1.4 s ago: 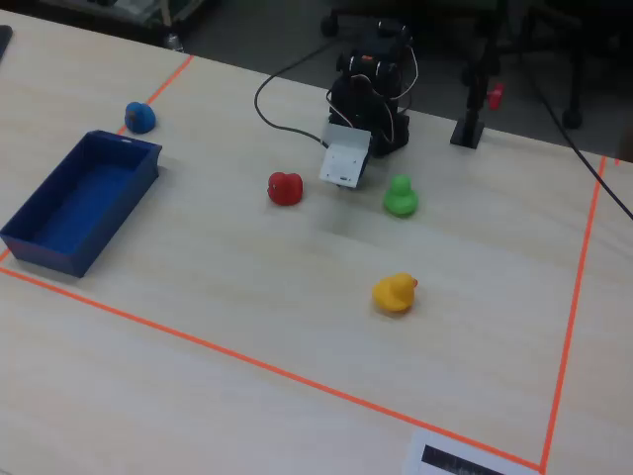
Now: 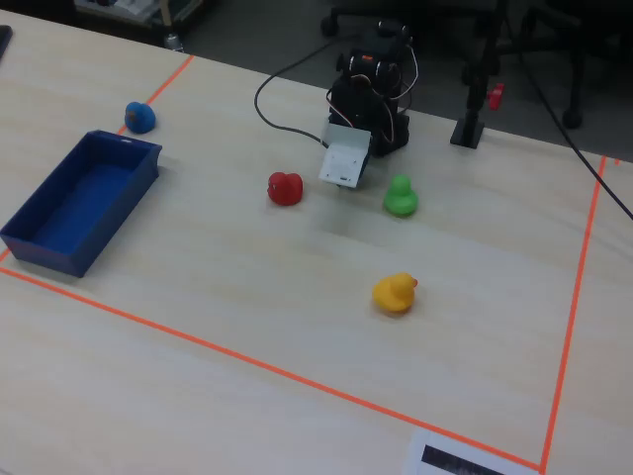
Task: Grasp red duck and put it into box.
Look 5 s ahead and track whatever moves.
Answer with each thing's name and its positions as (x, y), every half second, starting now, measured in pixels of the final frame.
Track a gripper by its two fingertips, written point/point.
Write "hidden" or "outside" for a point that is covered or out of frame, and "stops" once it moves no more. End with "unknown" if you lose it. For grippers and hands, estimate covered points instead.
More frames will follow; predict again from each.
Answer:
red duck: (285, 188) (285, 188) (285, 188) (285, 188) (285, 188) (285, 188) (285, 188) (285, 188) (284, 185) (281, 181) (269, 175)
gripper: (342, 189)/(344, 189) (342, 189)/(344, 189) (342, 189)/(344, 189) (342, 189)/(344, 189) (342, 189)/(347, 190) (340, 191)/(340, 191) (309, 170)/(309, 170) (255, 176)/(283, 193) (259, 181)/(284, 199) (260, 184)/(271, 192) (257, 181)/(261, 184)

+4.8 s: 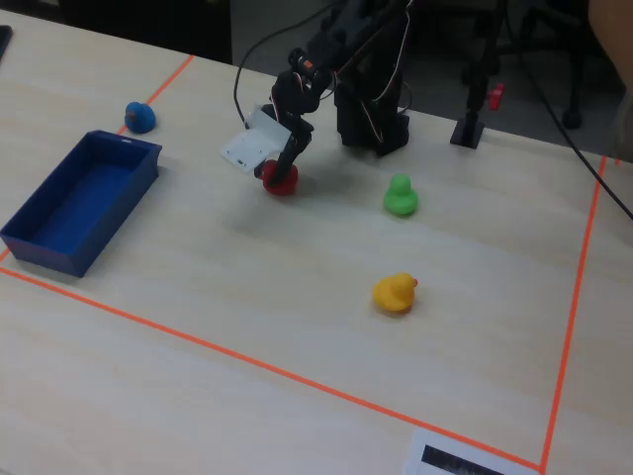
red duck: (280, 178) (237, 167) (184, 153) (148, 160) (111, 166) (82, 173) (81, 184) (80, 193) stops
gripper: (257, 181)/(262, 185) (242, 172)/(245, 175) (153, 152)/(156, 156) (76, 130)/(76, 134) (63, 158)/(63, 162) (53, 147)/(49, 161) (78, 127)/(69, 132) (259, 127)/(259, 127) (335, 164)/(335, 164) (343, 183)/(343, 183) (342, 190)/(342, 190)

